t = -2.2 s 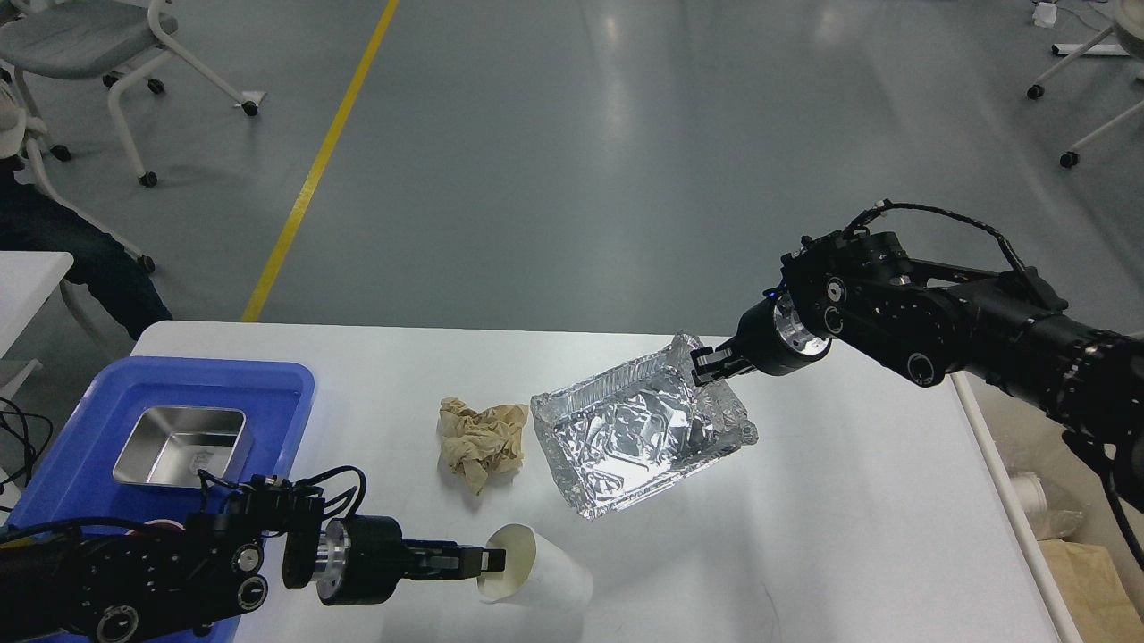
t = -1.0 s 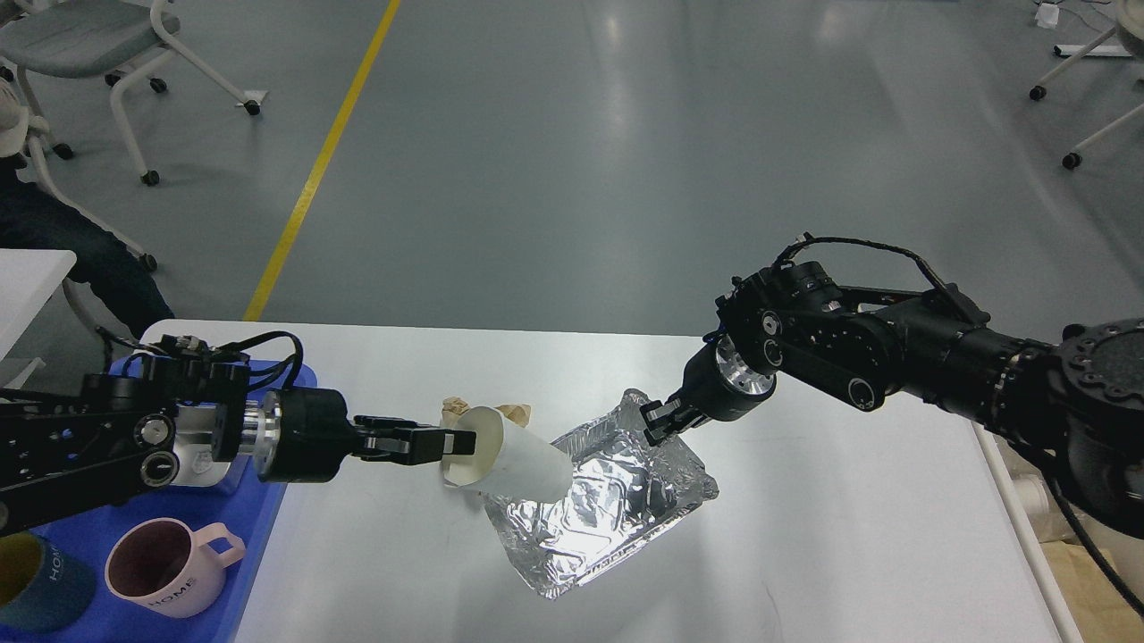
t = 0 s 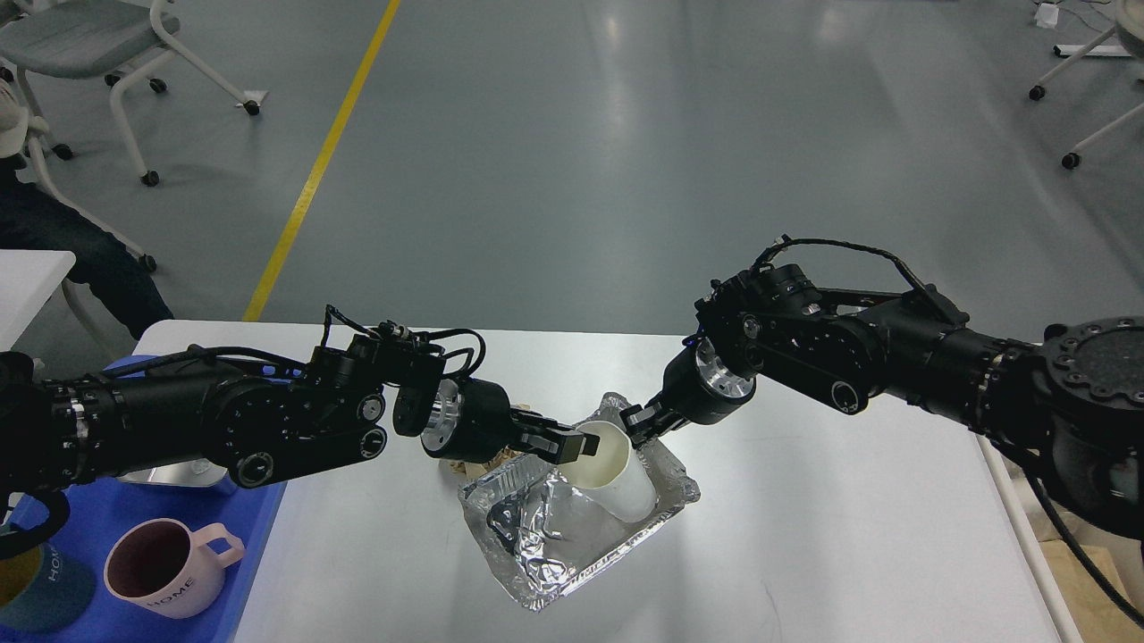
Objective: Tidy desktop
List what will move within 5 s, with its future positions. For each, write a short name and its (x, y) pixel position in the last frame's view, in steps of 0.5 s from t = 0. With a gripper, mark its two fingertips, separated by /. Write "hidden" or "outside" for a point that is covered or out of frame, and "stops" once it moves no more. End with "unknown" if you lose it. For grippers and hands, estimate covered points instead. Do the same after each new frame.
white paper cup: (606, 470) (592, 470) (582, 512) (582, 518) (578, 512) (578, 513) (575, 512) (573, 508) stops
robot's left gripper: (606, 445)/(575, 431) (598, 383)/(562, 376) (472, 392)/(435, 395) (247, 423)/(205, 439) (78, 365)/(35, 390) (177, 464)/(135, 488) (265, 448)/(226, 468) (416, 414)/(374, 426) (473, 421)/(428, 427) (476, 451)/(462, 451) (490, 462)/(490, 462)

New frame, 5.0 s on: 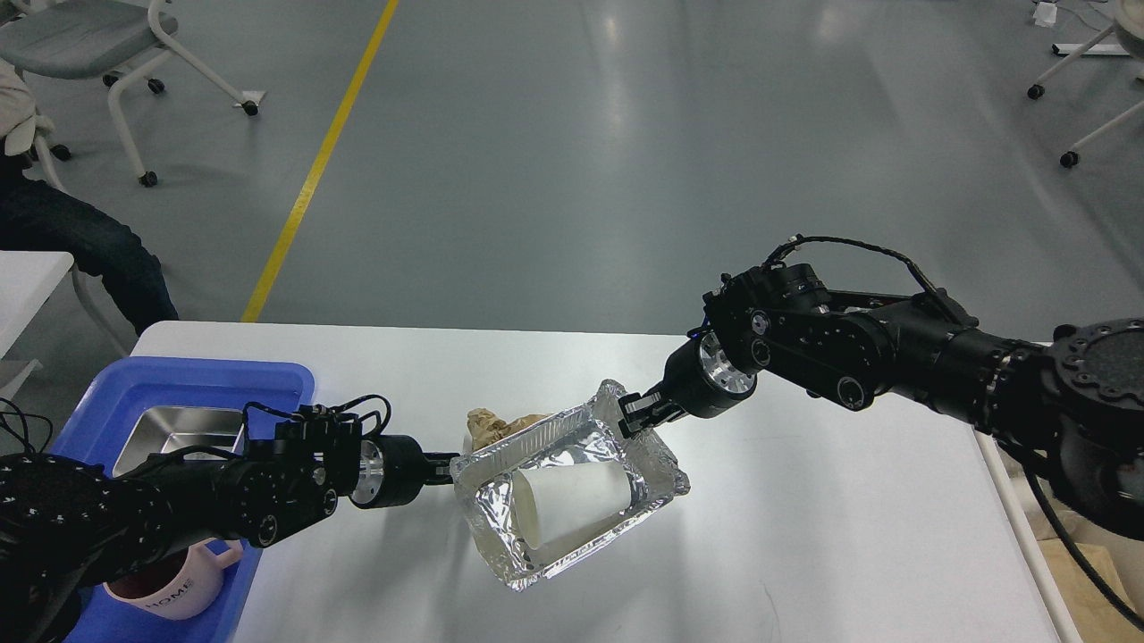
white paper cup: (570, 504) (575, 507) (574, 507) (572, 509) (572, 507) (565, 498) (568, 497) (558, 475) (649, 375) (883, 337) (1008, 377)
aluminium foil tray: (568, 484) (574, 488) (572, 491) (570, 493) (568, 489) (558, 480) (565, 478) (558, 456) (656, 359) (899, 331) (1023, 374)
crumpled brown paper: (506, 448) (398, 412) (386, 365) (526, 382) (583, 426) (588, 416) (591, 421) (585, 402) (696, 323) (954, 315) (1076, 365)
robot's left gripper: (490, 463)/(490, 463) (368, 421)/(368, 421) (349, 381)/(349, 381) (508, 401)/(508, 401) (557, 437)/(556, 436) (579, 423)/(540, 412) (548, 383)/(507, 377) (383, 203)/(370, 256) (229, 238)/(273, 299) (232, 248)/(287, 300) (251, 257)/(305, 308)
robot's right gripper: (619, 430)/(619, 430) (624, 434)/(624, 434) (623, 437)/(623, 437) (620, 437)/(620, 437) (619, 434)/(619, 434) (621, 433)/(621, 433) (627, 433)/(627, 433) (621, 416)/(621, 416) (730, 355)/(730, 355) (978, 360)/(978, 360) outside

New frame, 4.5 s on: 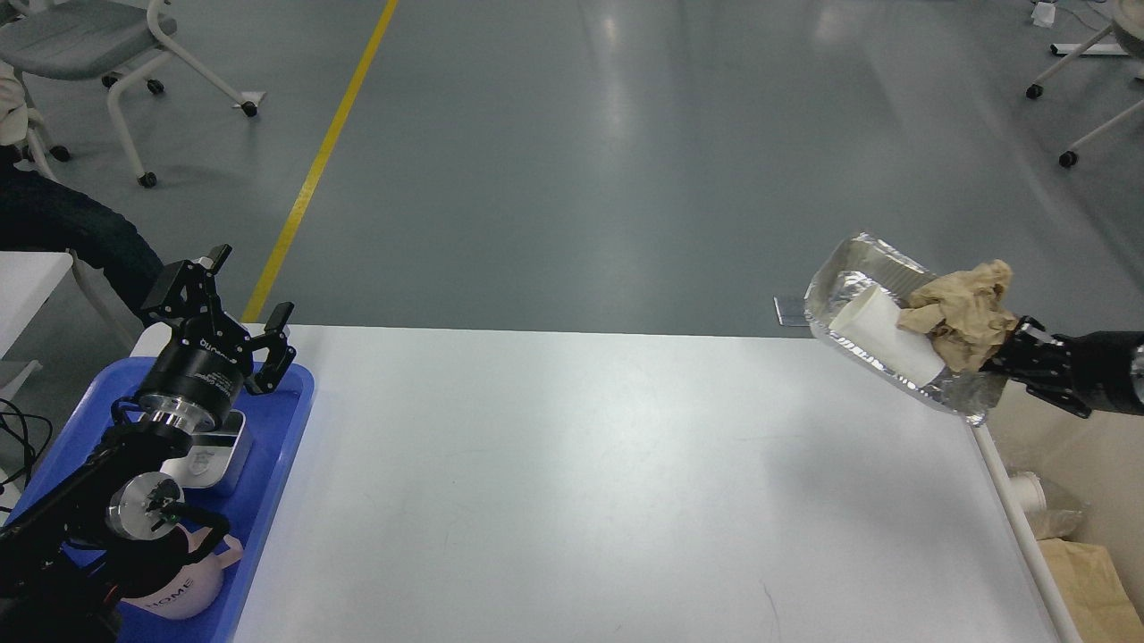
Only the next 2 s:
white paper cup: (888, 336) (1011, 378) (1067, 522) hidden hidden
aluminium foil tray: (904, 330) (1026, 375) (1036, 468) (1028, 461) (1028, 461)
crumpled brown paper: (960, 314) (1078, 366) (1076, 489) stops
robot's left gripper: (233, 248)/(288, 301) (251, 257)/(305, 309) (252, 258)/(305, 310) (238, 255)/(294, 306) (193, 281)/(261, 325)
robot's right gripper: (983, 360)/(983, 360) outside outside (1021, 235)/(987, 297) (897, 210)/(822, 241)

